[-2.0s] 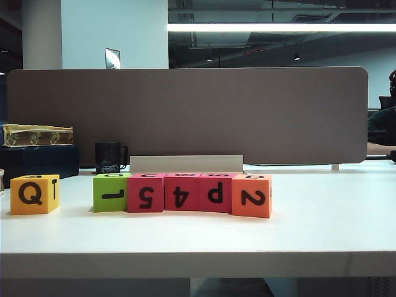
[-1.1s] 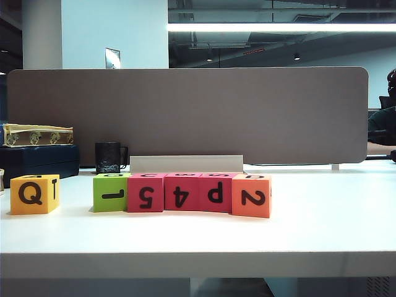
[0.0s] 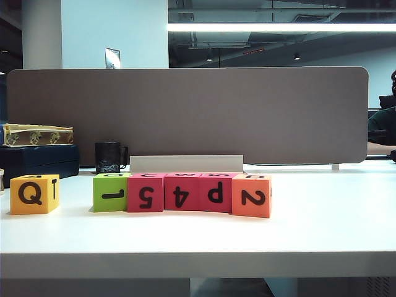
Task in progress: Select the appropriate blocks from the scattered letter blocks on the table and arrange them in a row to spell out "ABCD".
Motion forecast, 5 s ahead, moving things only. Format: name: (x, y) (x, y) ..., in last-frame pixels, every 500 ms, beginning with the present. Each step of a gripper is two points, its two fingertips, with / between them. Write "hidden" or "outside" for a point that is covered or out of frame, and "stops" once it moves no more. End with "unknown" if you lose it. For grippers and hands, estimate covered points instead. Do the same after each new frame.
robot's left gripper: outside outside (17, 20)/(17, 19) (38, 28)/(38, 28) (80, 62)/(80, 62) (90, 85)/(90, 84) (96, 93)/(96, 93) (106, 128)/(107, 128) (92, 156)/(92, 156) (100, 178)/(100, 178) (117, 186)/(118, 186)
robot's right gripper: outside outside outside (292, 39)/(292, 39) (262, 47)/(262, 47) (249, 54)/(249, 54) (239, 60)/(239, 60) stops

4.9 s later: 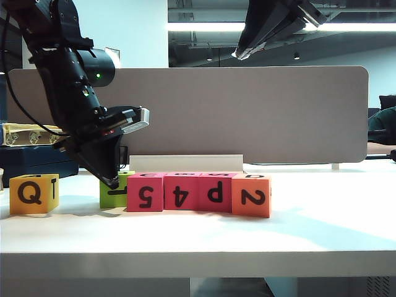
green block with number 1: (117, 189) (124, 180) (129, 183) stops
pink block with letter P: (217, 192) (217, 192) (217, 192) (217, 192) (217, 192) (217, 192) (217, 192) (218, 190) (220, 186) (216, 177) (215, 179)
robot's left gripper: (114, 187)/(114, 187) (129, 171)/(130, 170) (134, 162)/(134, 162) (142, 129)/(143, 129) (124, 139)/(124, 139) (176, 141)/(176, 140) (203, 159)/(204, 158) (212, 183)/(213, 182) (223, 189)/(223, 189) (222, 172)/(222, 172) (197, 99)/(197, 99)
robot's right gripper: (239, 60)/(239, 60) (239, 61)/(239, 61) (241, 62)/(241, 62) (241, 62)/(241, 62) (239, 59)/(239, 59) (247, 63)/(247, 63) (278, 43)/(278, 43) (286, 33)/(286, 33) (290, 32)/(290, 32) stops

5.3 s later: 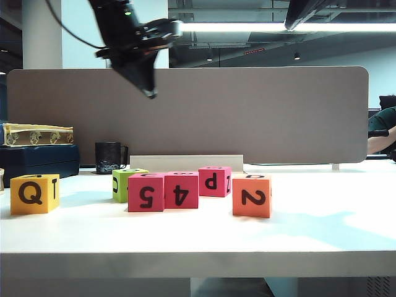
robot's left gripper: (155, 97)/(155, 97) (103, 112)/(103, 111) (58, 115)/(59, 115) (71, 19)/(71, 19) (63, 64)/(63, 64) (29, 108)/(29, 108) outside/(33, 159) (4, 187)/(47, 180) (10, 192)/(55, 180) (10, 186)/(54, 176) (17, 192)/(61, 182)
robot's right gripper: (289, 31)/(289, 31) (258, 14)/(258, 14) (249, 12)/(249, 12) (247, 11)/(247, 11) (245, 8)/(245, 8) (245, 9)/(245, 9) (247, 12)/(247, 12) (218, 25)/(218, 25) (214, 30)/(214, 30) stops

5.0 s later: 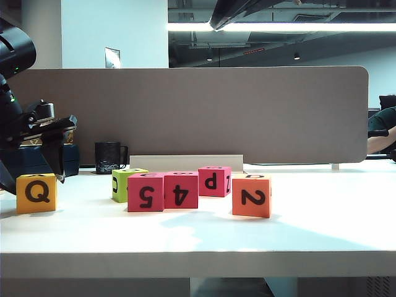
yellow block with letter Q: (37, 194) (37, 194) (64, 193) (89, 190) (96, 193) (101, 193) (105, 192) (105, 191) (104, 192) (101, 193) (100, 193)
robot's left gripper: (17, 192)/(61, 182) (21, 191)/(54, 183) (55, 191)/(85, 181) (78, 184)/(107, 177) (84, 190)/(112, 182) (92, 190)/(120, 182) (93, 189)/(124, 180) (90, 188)/(129, 177) (85, 190)/(123, 181) (73, 191)/(119, 184) (89, 164)/(129, 157)

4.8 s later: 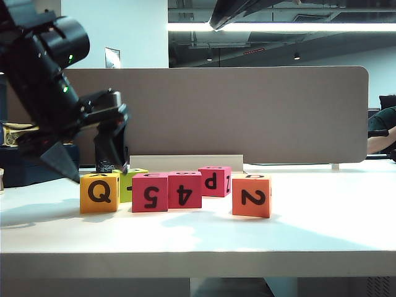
pink block with 5 and C: (150, 192) (150, 192) (150, 192) (150, 192) (150, 192) (150, 192) (150, 192) (146, 190) (173, 146) (220, 138) (220, 156)
robot's left gripper: (79, 183)/(123, 175) (91, 154)/(125, 151) (117, 147)/(137, 152) (136, 149)/(154, 154) (136, 161)/(146, 168) (145, 171)/(153, 177) (149, 173)/(154, 183) (154, 185)/(157, 191) (169, 134)/(179, 134) (211, 137)/(227, 133) (209, 155)/(229, 150)
robot's right gripper: (215, 31)/(215, 31) (217, 33)/(217, 33) (217, 33)/(217, 33) (217, 33)/(217, 33) (219, 34)/(219, 34) (220, 34)/(220, 34) (220, 34)/(220, 34) (220, 34)/(220, 34) (220, 34)/(220, 34) (260, 22)/(260, 22) outside

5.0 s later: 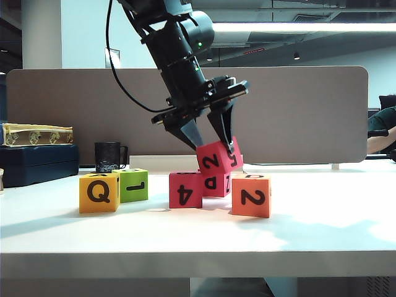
pink block with 5 and C: (220, 157) (214, 170) (201, 177) (204, 181) (202, 191) (197, 192) (206, 191) (218, 183) (219, 187) (212, 191) (211, 193)
pink block with 4 and B: (186, 190) (178, 190) (164, 190) (164, 190) (164, 190) (162, 189) stops
robot's left gripper: (209, 156)/(229, 151) (207, 168)/(228, 165) (190, 173)/(211, 173) (193, 178)/(216, 176) (192, 187)/(212, 188) (191, 185)/(200, 192) (207, 184)/(213, 190) (217, 175)/(223, 181) (214, 175)/(224, 183) (203, 178)/(214, 189) (200, 184)/(210, 191)

